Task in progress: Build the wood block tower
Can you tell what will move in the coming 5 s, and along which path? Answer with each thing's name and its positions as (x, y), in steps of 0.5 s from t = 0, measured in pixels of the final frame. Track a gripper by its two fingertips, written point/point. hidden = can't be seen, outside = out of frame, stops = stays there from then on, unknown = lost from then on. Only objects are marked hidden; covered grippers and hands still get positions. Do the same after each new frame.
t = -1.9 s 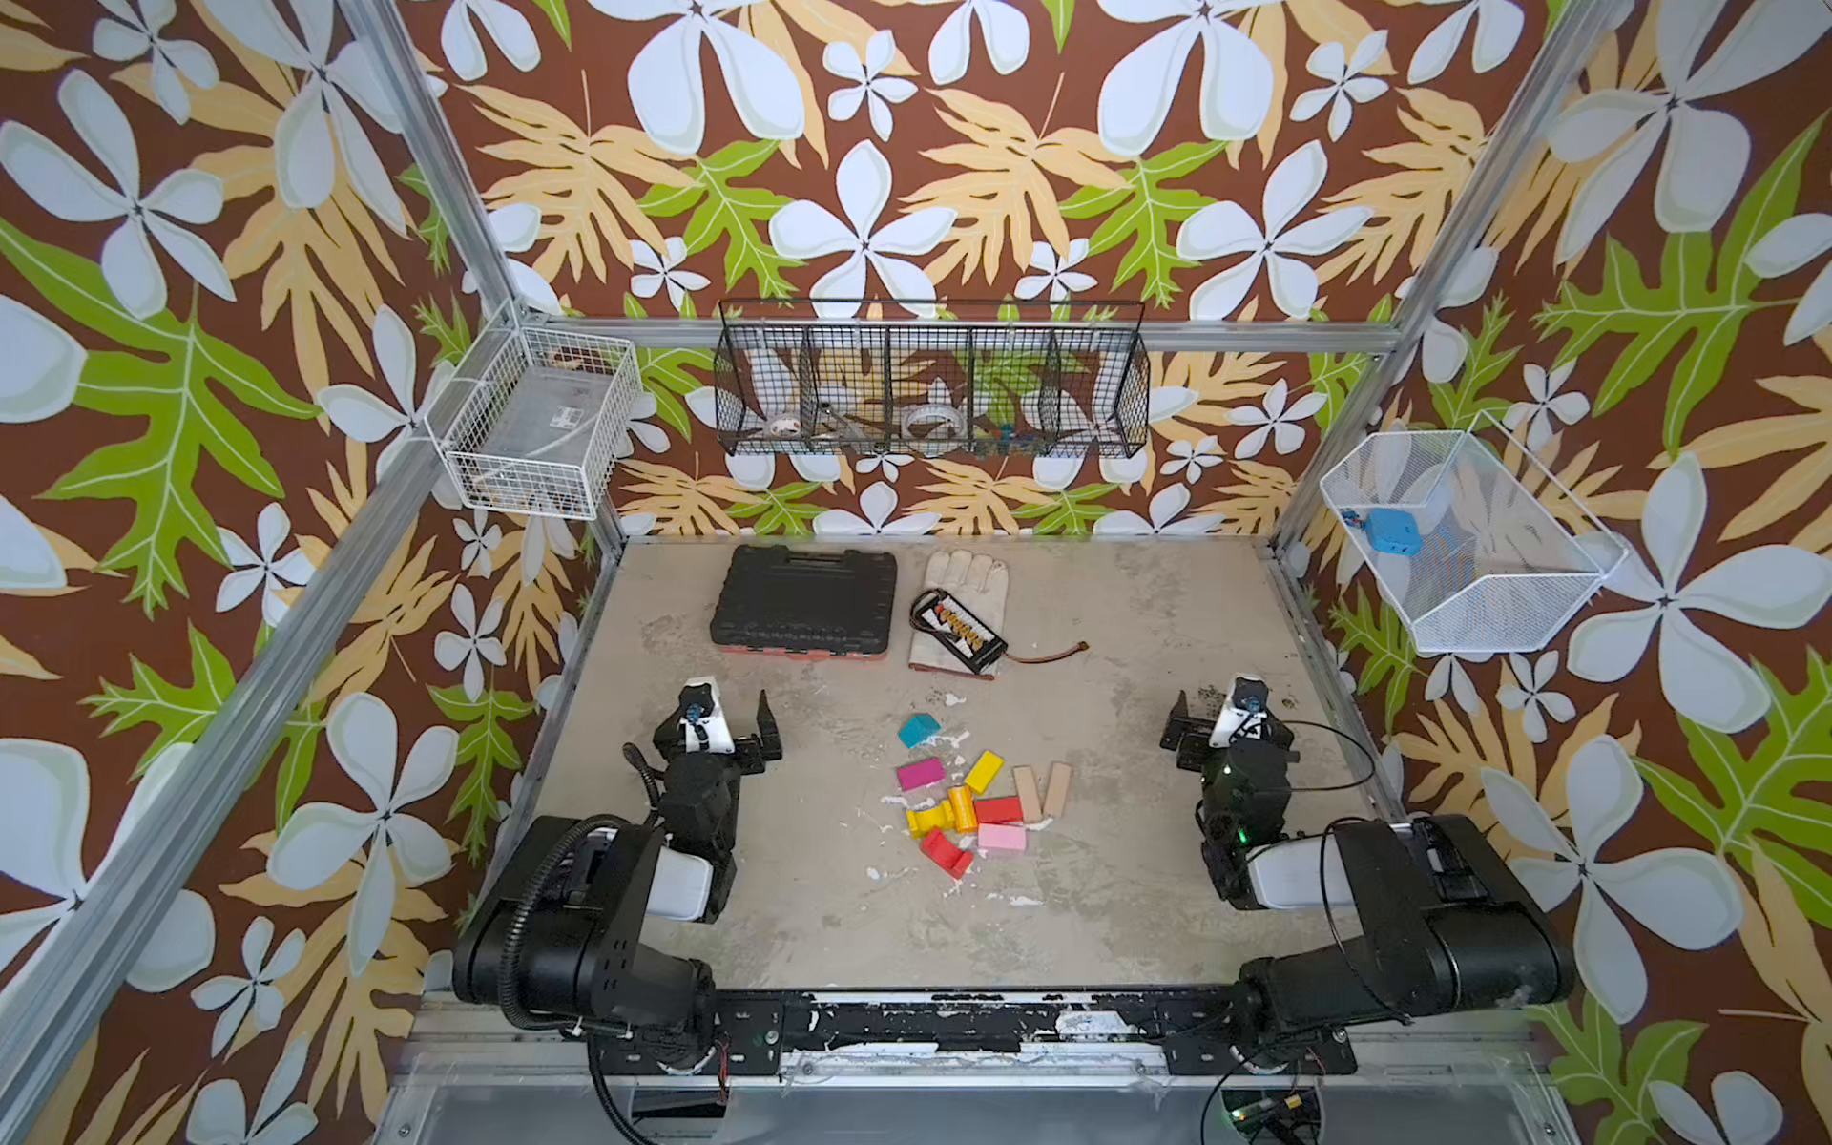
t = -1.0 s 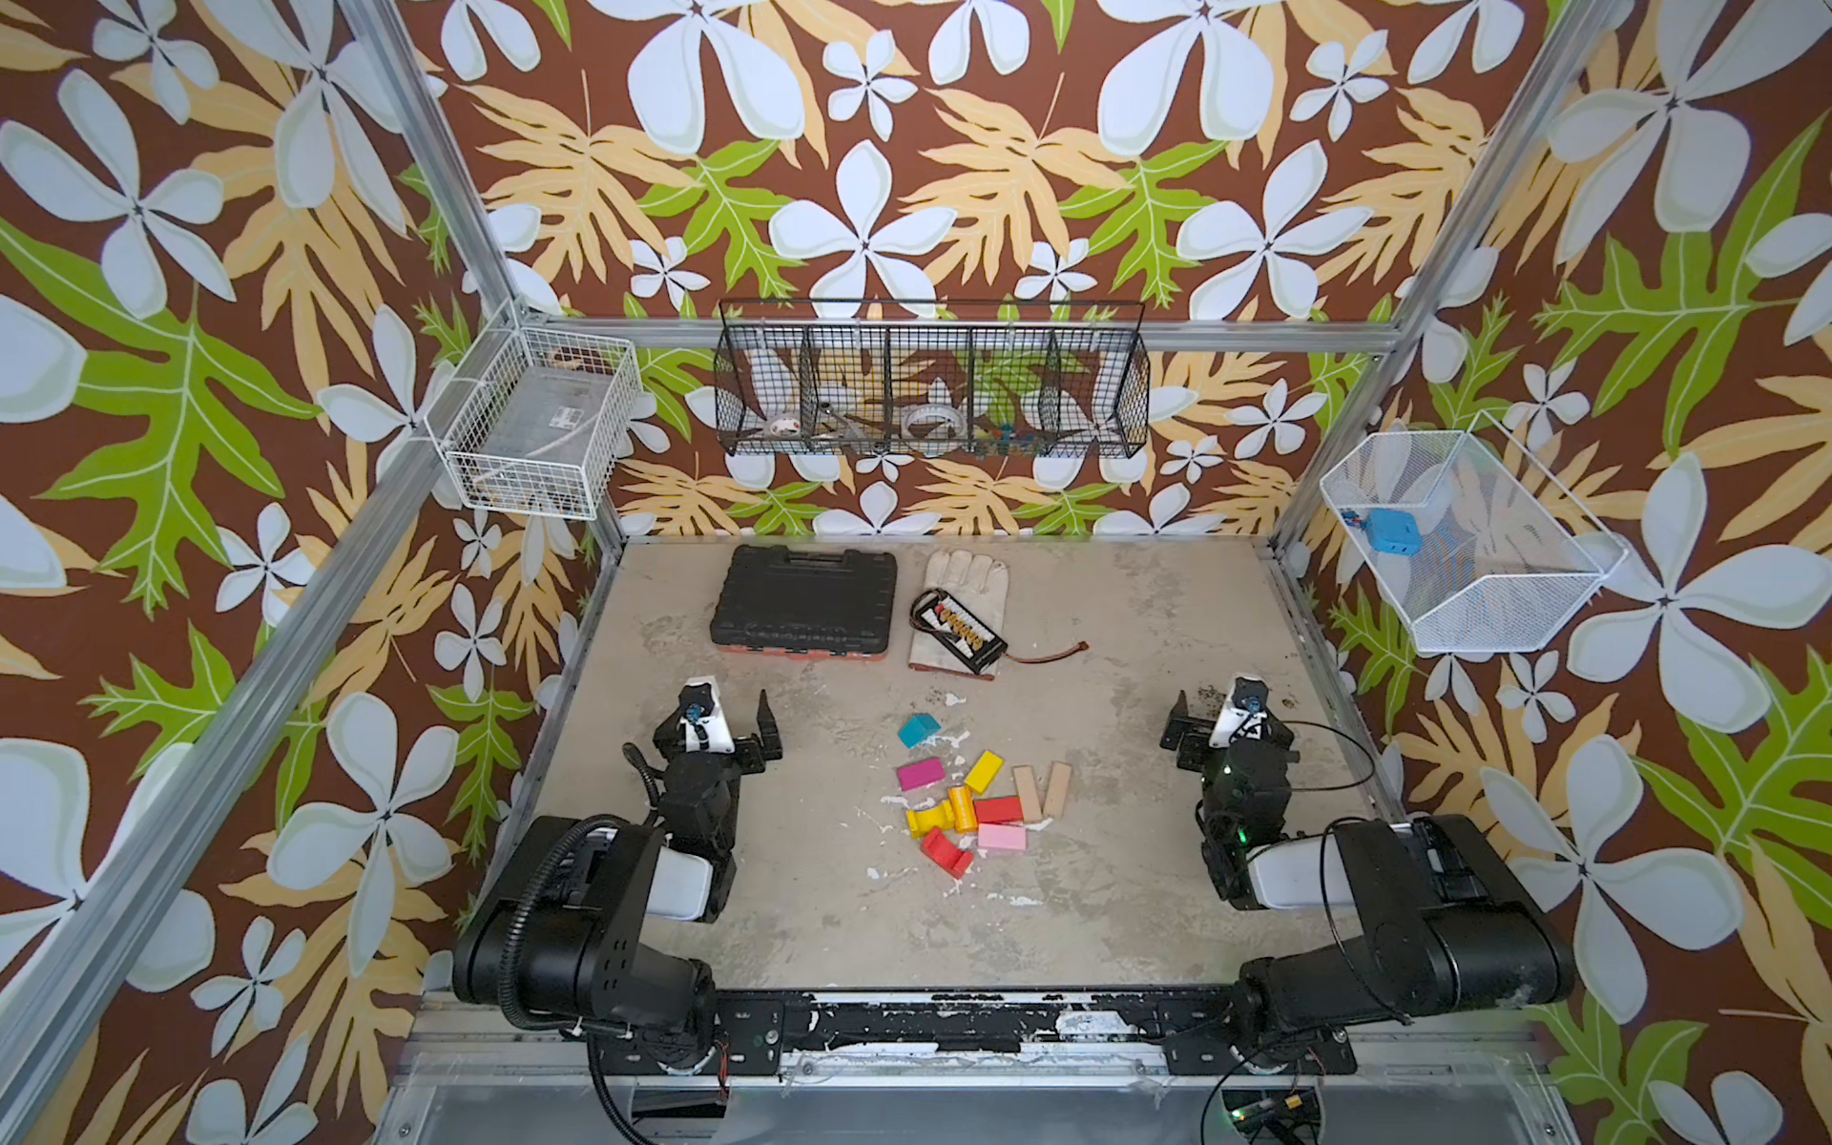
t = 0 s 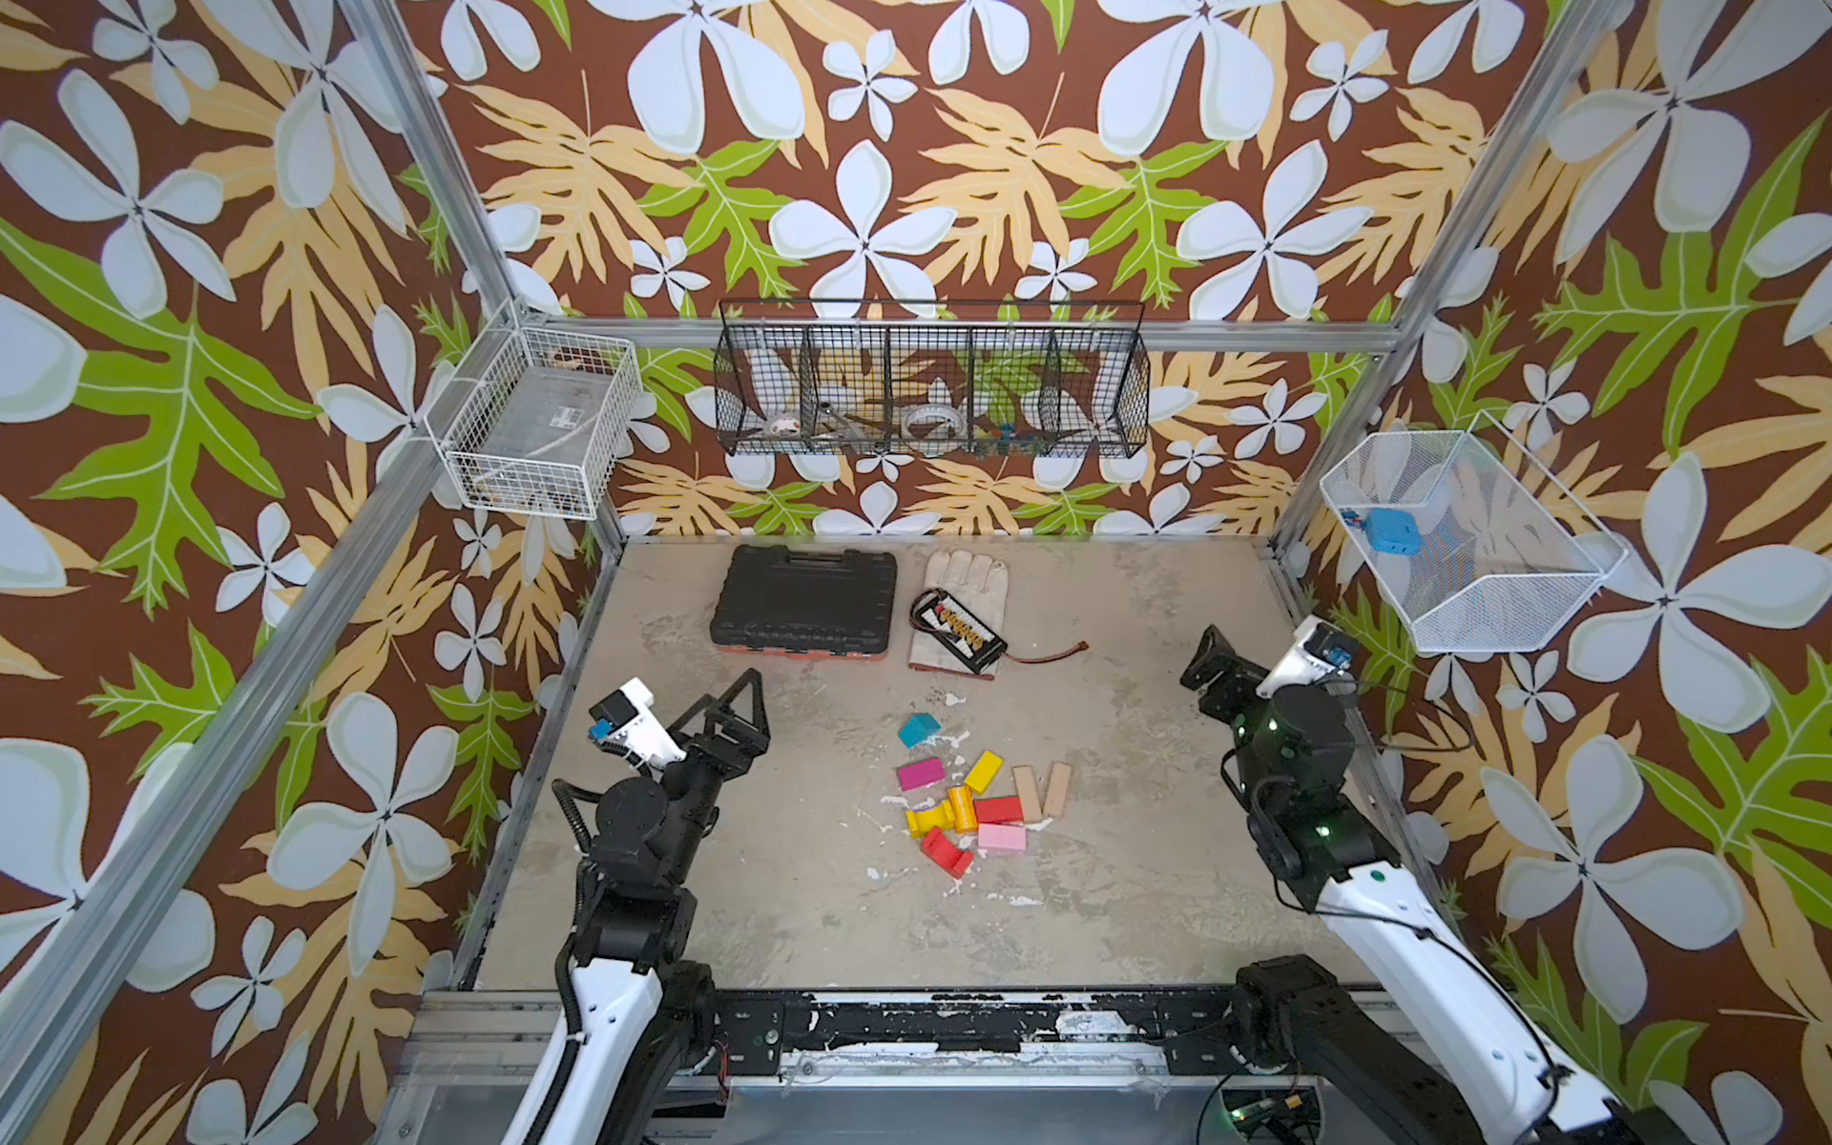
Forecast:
robot's left gripper: (711, 698)/(753, 673) (715, 685)/(741, 652) (752, 749)/(779, 710) (759, 765)/(788, 725) (761, 759)/(789, 719) (760, 757)/(788, 718) (762, 762)/(790, 722) (771, 764)/(800, 723) (803, 745)/(834, 710) (821, 744)/(856, 712) (831, 750)/(867, 719)
robot's right gripper: (1210, 629)/(1282, 662) (1148, 653)/(1206, 673) (1056, 727)/(1116, 722) (1057, 783)/(1102, 777) (1044, 803)/(1076, 797) (1050, 802)/(1070, 799) (1056, 788)/(1070, 786) (1086, 735)/(1100, 734) (1102, 760)/(1117, 760) stops

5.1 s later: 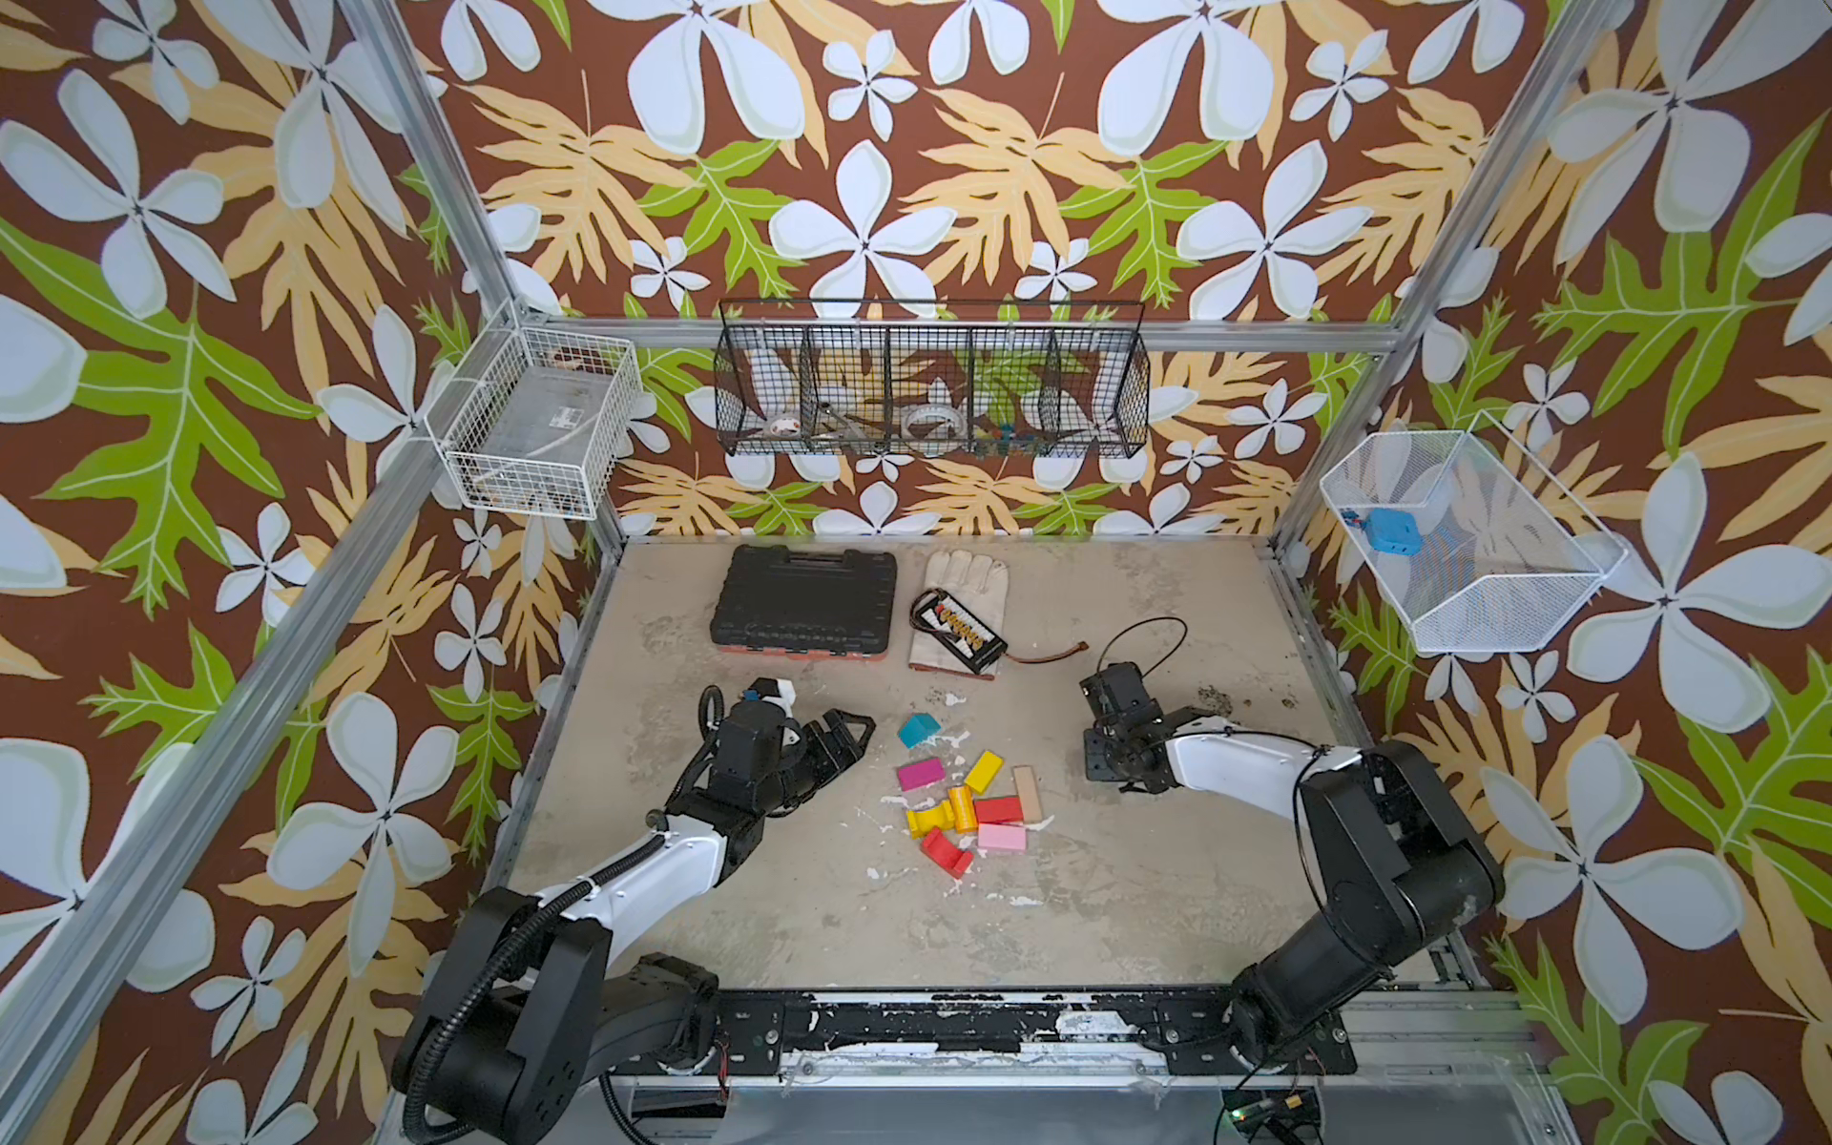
robot's right gripper: (1103, 756)/(1126, 756) (1105, 755)/(1133, 755) (1065, 753)/(1100, 750) (1016, 780)/(1047, 771) (1013, 784)/(1044, 774) (1018, 785)/(1045, 776) (1016, 782)/(1035, 776) (1026, 780)/(1040, 776) (1046, 739)/(1060, 736) (1055, 729)/(1069, 727) (1068, 732)/(1082, 730)

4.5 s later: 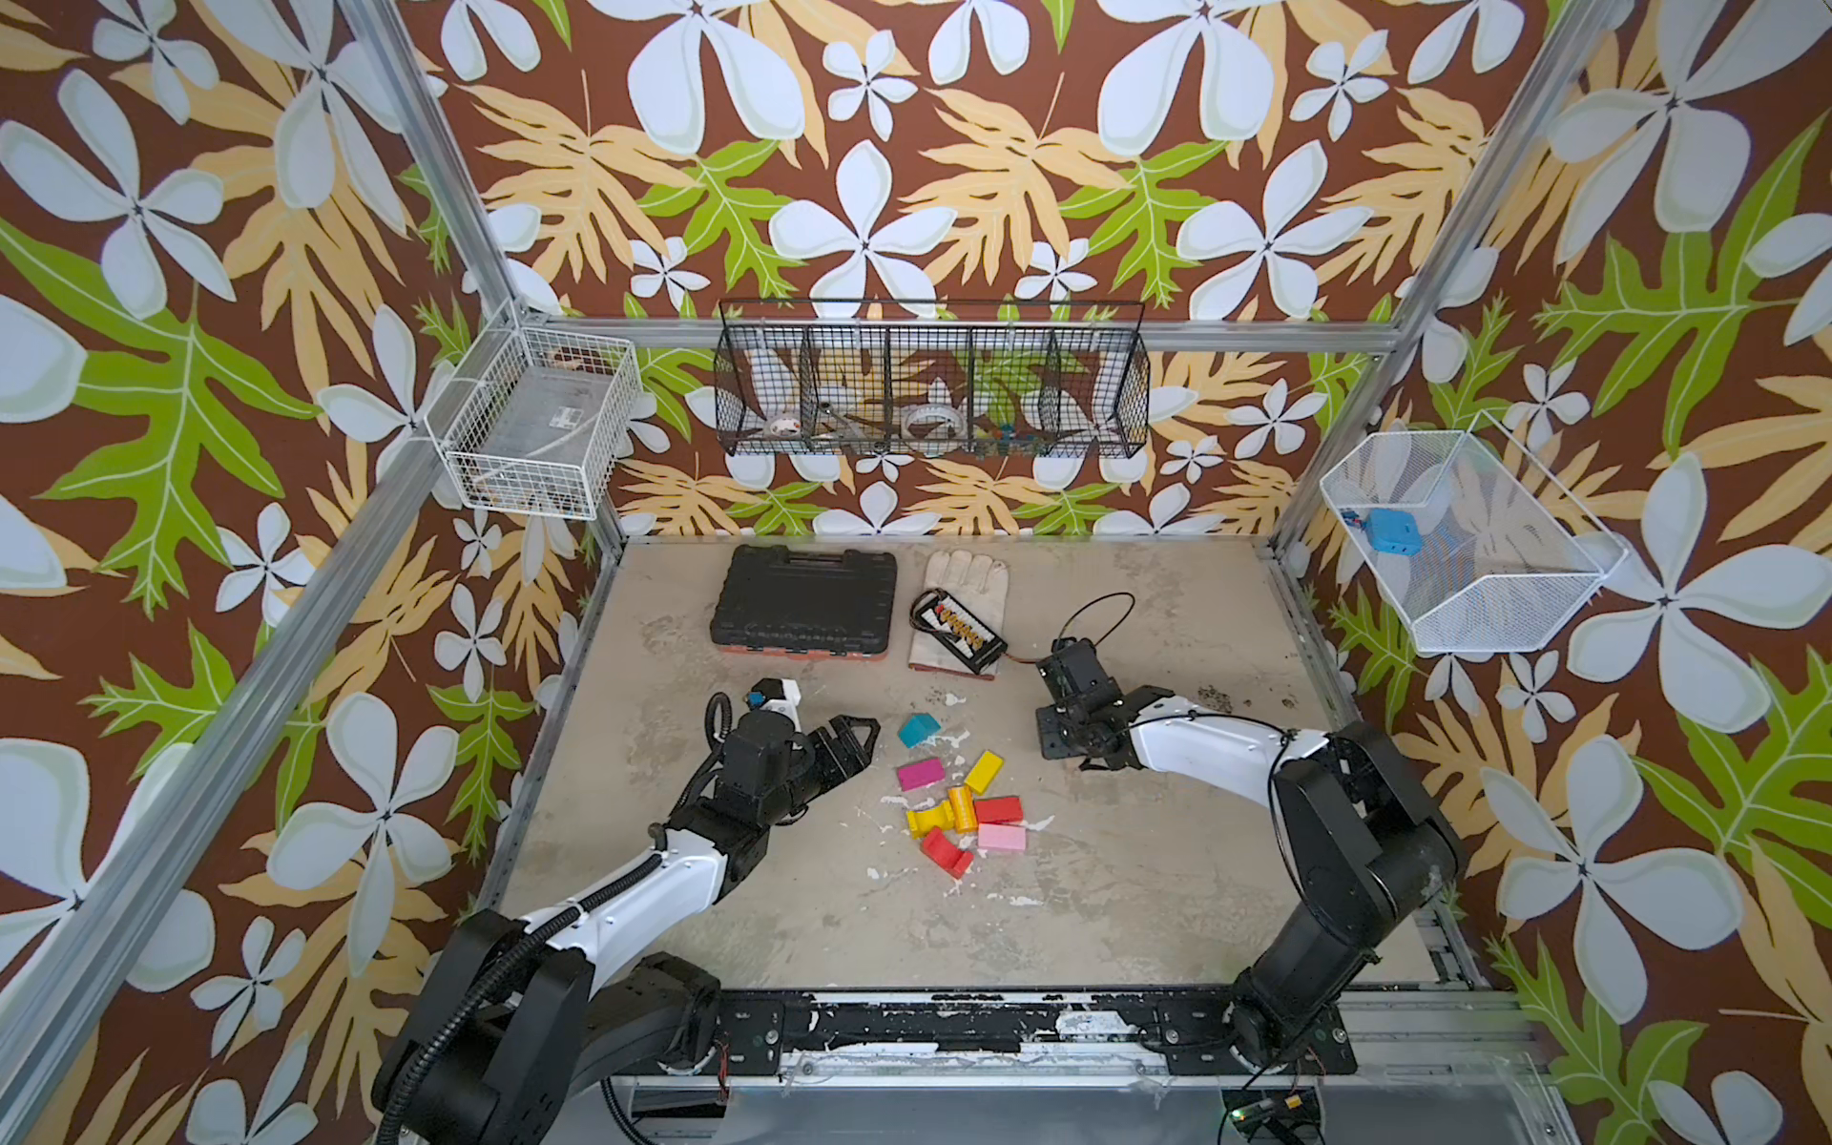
robot's right gripper: (1055, 729)/(1069, 727) (1068, 732)/(1082, 730) (1063, 728)/(1094, 725) (1058, 742)/(1127, 736) (1060, 743)/(1125, 741) (1070, 741)/(1114, 740) (1077, 743)/(1110, 743) (1074, 749)/(1126, 749) (1077, 775)/(1134, 772) stops

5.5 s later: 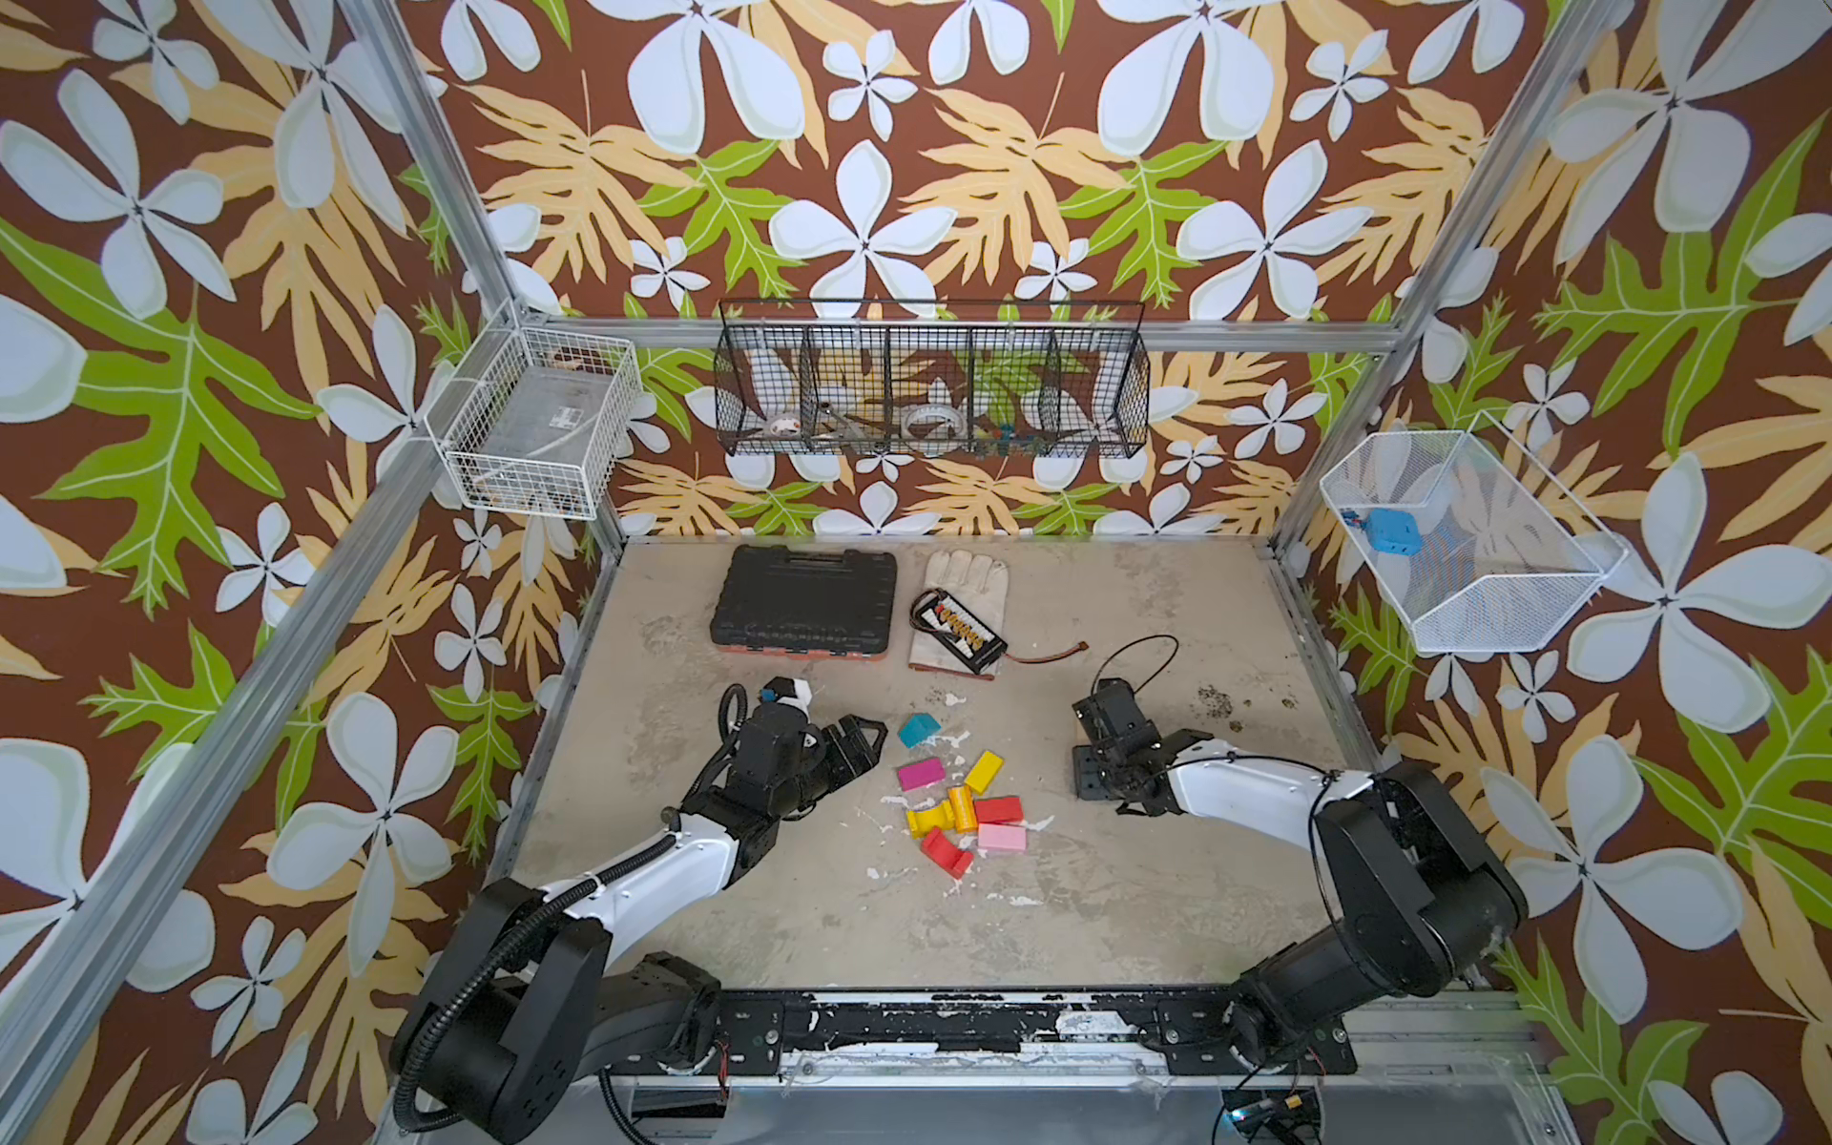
robot's left gripper: (844, 753)/(883, 728) (844, 754)/(883, 729) (844, 752)/(883, 727) (842, 748)/(881, 724) (844, 730)/(883, 705) (839, 753)/(898, 739) (824, 789)/(888, 780) stops
robot's right gripper: (1085, 772)/(1127, 770) (1084, 770)/(1127, 768) (1068, 761)/(1126, 755) (1000, 790)/(1052, 766) (981, 807)/(1032, 781) (972, 803)/(1023, 778) (988, 812)/(1039, 786) (990, 812)/(1031, 792) (985, 807)/(1026, 788) (995, 804)/(1030, 788) (1039, 726)/(1077, 720)

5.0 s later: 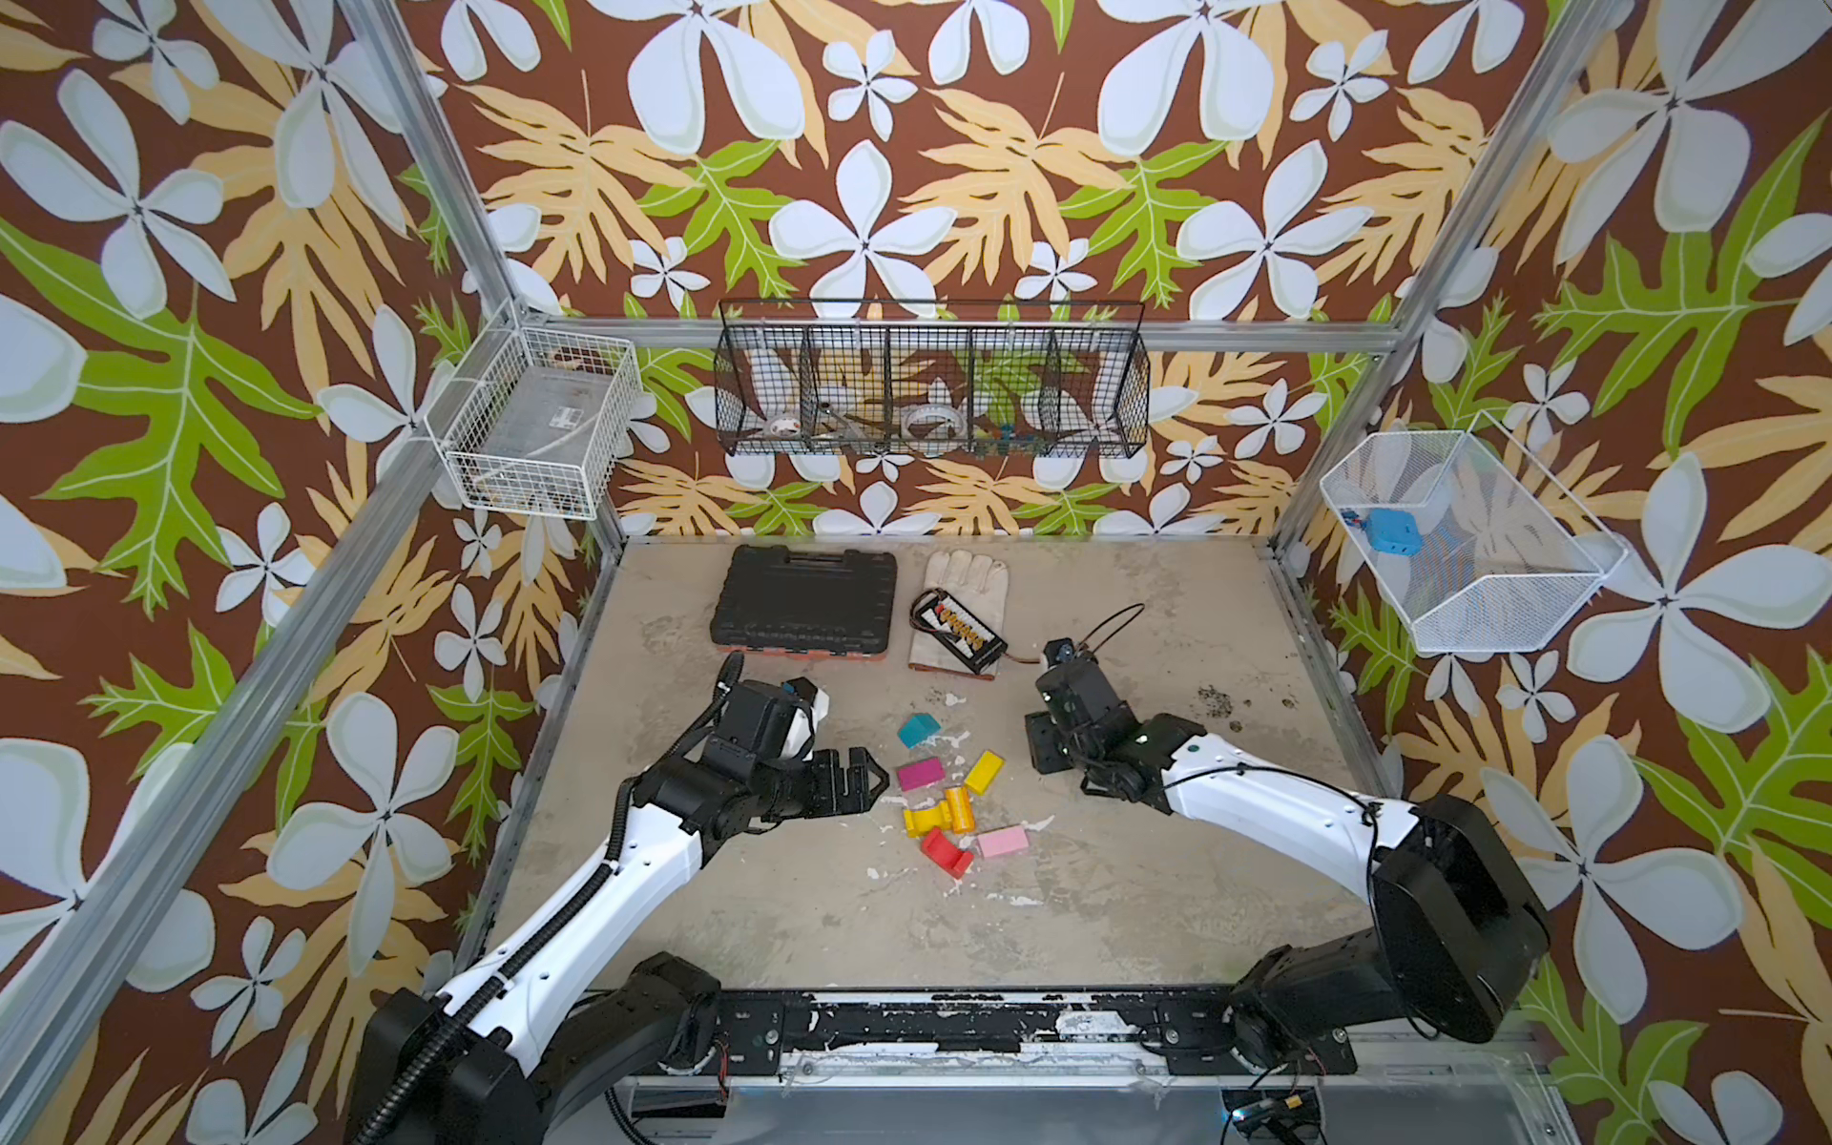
robot's right gripper: (1031, 729)/(1069, 721) (1074, 717)/(1112, 719) (1074, 709)/(1112, 713) (1072, 727)/(1109, 731) (1070, 722)/(1107, 726) (1071, 718)/(1108, 721) (1073, 720)/(1111, 721) (1072, 720)/(1114, 720) (1071, 719)/(1118, 720) (1048, 707)/(1114, 707) (1027, 746)/(1089, 753)

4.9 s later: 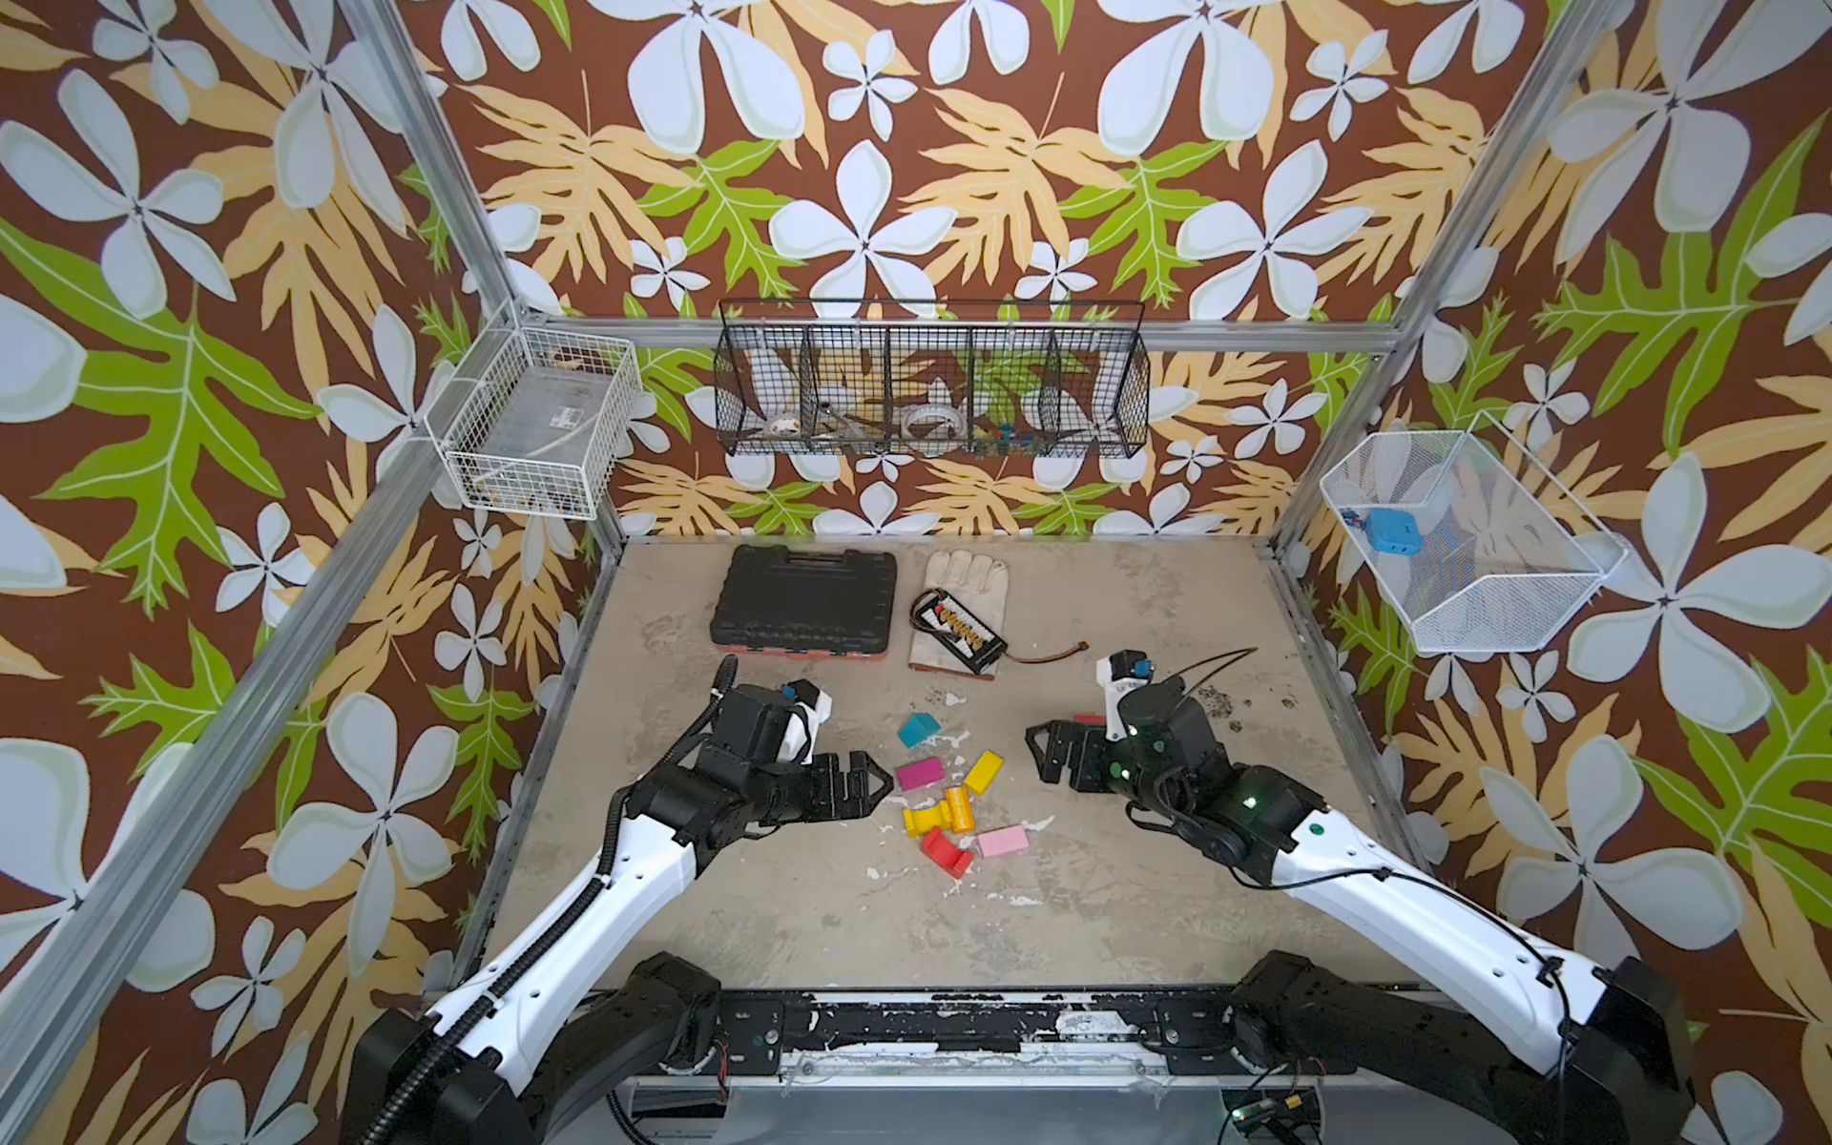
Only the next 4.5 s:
robot's right gripper: (1028, 734)/(1092, 740) (1035, 789)/(1096, 789) (981, 857)/(1044, 841) (977, 863)/(1034, 848) (976, 856)/(1031, 841) (981, 849)/(1019, 839) (1010, 836)/(1050, 830) (1085, 774)/(1126, 782) (1088, 775)/(1127, 784) (1072, 759)/(1111, 767)

